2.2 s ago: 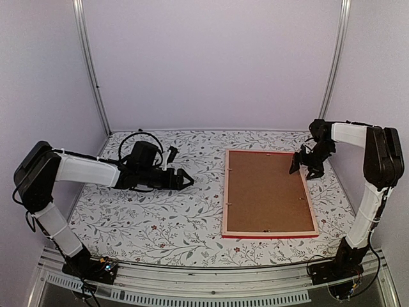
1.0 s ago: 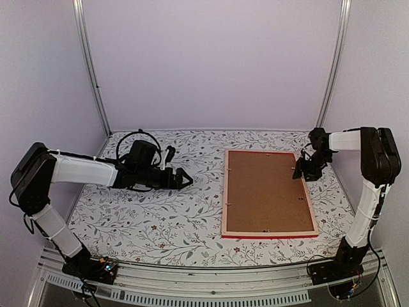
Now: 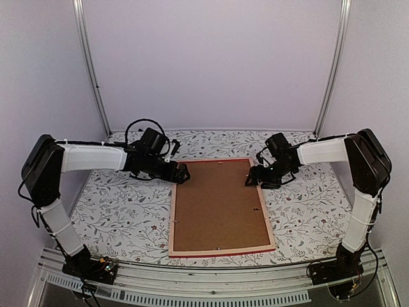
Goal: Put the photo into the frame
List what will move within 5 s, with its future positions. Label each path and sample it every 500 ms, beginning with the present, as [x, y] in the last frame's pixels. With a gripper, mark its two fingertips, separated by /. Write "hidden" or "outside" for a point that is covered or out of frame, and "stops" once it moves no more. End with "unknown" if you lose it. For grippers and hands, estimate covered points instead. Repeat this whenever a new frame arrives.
robot's left gripper: [169, 174]/[189, 178] [173, 180]/[192, 184] [177, 179]/[196, 183] [180, 184]/[199, 188] [176, 186]/[196, 190] [174, 190]/[195, 196] [175, 218]/[197, 226] [177, 225]/[199, 234] [179, 232]/[202, 242] [172, 210]/[196, 220] [163, 188]/[184, 195]
robot's right gripper: [246, 184]/[262, 187] [246, 183]/[261, 186] [247, 184]/[263, 186] [249, 183]/[264, 186] [249, 184]/[264, 187] [250, 185]/[265, 187] [251, 184]/[266, 187] [252, 185]/[267, 188] [253, 187]/[268, 189] [254, 184]/[270, 186] [253, 180]/[269, 182]

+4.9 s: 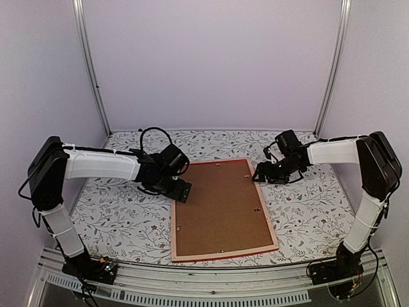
robot's left gripper: [164, 188]/[186, 195] [168, 185]/[185, 192] [170, 185]/[180, 188] [172, 184]/[179, 186] [169, 186]/[182, 188] stops

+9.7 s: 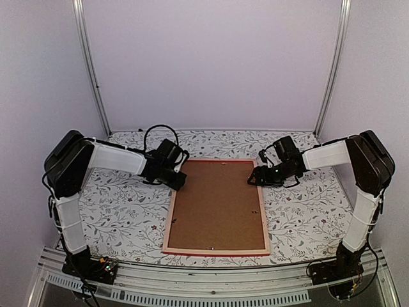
robot's left gripper: [173, 178]/[183, 183] [167, 185]/[182, 192] [162, 212]/[177, 219] [161, 217]/[175, 223] [162, 216]/[177, 223] [164, 216]/[176, 221] [167, 217]/[176, 221] [167, 217]/[175, 220] [162, 218]/[175, 222] [161, 219]/[173, 221] [164, 216]/[173, 219]

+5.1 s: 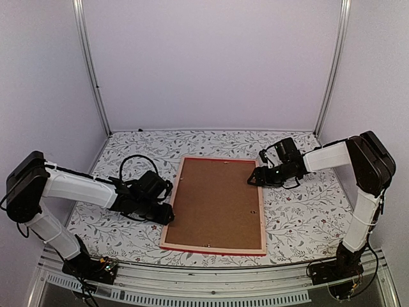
robot's left gripper: [164, 216]/[172, 218] [164, 213]/[174, 215] [163, 211]/[176, 214] [165, 210]/[172, 213] [164, 209]/[173, 213] [164, 202]/[178, 206] [172, 203]/[183, 205] [174, 208]/[184, 210] [173, 208]/[184, 210] stops
robot's right gripper: [249, 183]/[263, 184] [249, 183]/[263, 184] [249, 183]/[263, 184] [249, 183]/[263, 184] [250, 185]/[264, 186] [252, 188]/[266, 189] [252, 180]/[267, 182] [253, 177]/[269, 179] [254, 175]/[268, 176] [255, 176]/[269, 176] [256, 177]/[270, 177]

